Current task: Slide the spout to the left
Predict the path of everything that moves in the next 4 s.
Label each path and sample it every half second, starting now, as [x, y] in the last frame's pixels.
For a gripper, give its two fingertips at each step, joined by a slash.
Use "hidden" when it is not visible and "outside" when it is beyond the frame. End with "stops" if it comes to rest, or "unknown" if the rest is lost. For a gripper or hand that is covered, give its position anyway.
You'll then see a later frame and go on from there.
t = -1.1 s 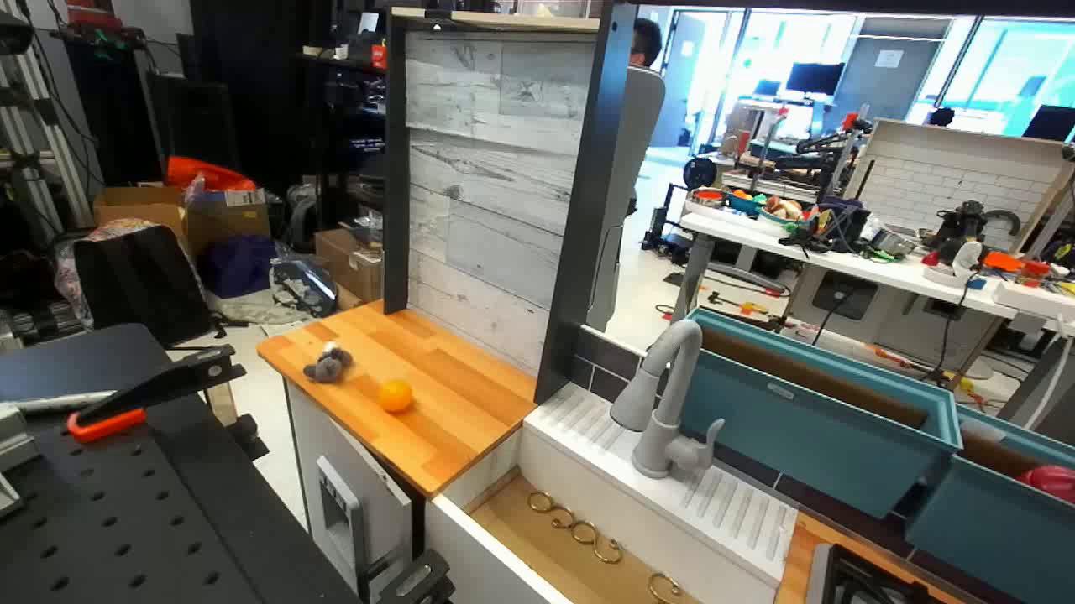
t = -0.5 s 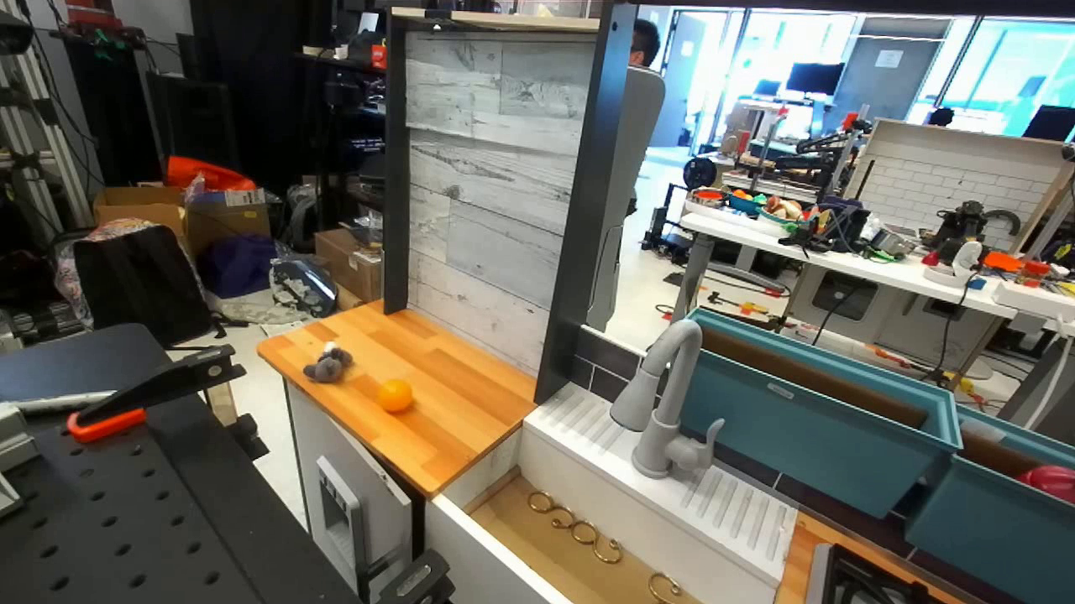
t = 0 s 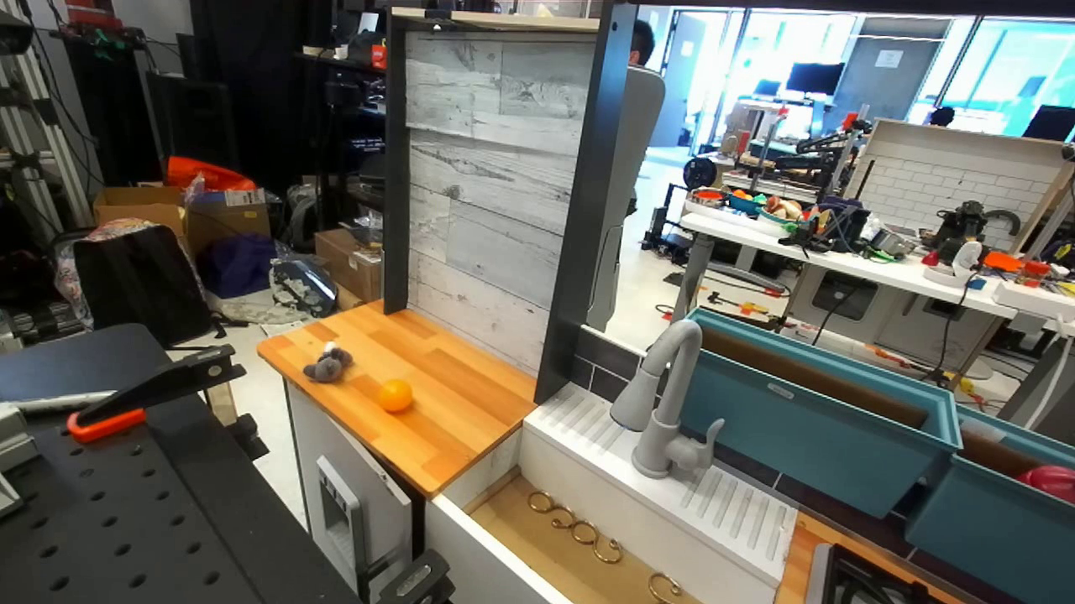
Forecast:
black two-finger gripper: outside [630, 166]/[805, 151] [633, 300]/[758, 341] [602, 366]/[704, 408] [589, 397]/[682, 434] [569, 404]/[658, 436] [545, 400]/[630, 428] [512, 383]/[592, 407] [479, 365]/[554, 386]

